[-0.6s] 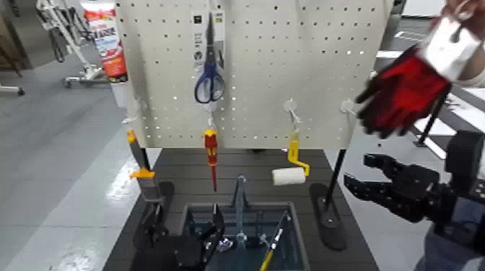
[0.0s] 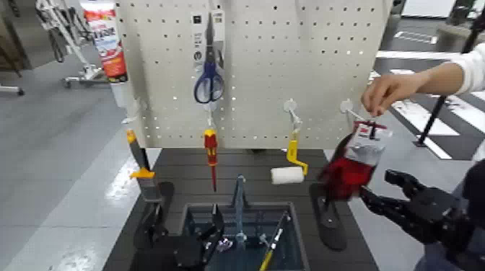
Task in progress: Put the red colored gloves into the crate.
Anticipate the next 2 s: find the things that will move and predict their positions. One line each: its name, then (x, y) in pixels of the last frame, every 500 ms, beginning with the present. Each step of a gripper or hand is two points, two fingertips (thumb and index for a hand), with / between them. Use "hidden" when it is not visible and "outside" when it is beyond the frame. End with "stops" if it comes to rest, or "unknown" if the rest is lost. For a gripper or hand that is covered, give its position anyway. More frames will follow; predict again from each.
red and black gloves: (355, 161) (341, 167) (336, 169) (346, 169) (352, 170)
right gripper: (361, 191)/(386, 175) (358, 194)/(386, 180) (357, 199)/(389, 187) (348, 213)/(383, 201) (343, 222)/(380, 209)
human hand: (379, 114)/(374, 113) (375, 112)/(364, 110) (389, 102)/(365, 95) (370, 141)/(365, 127) (359, 164)/(365, 147)

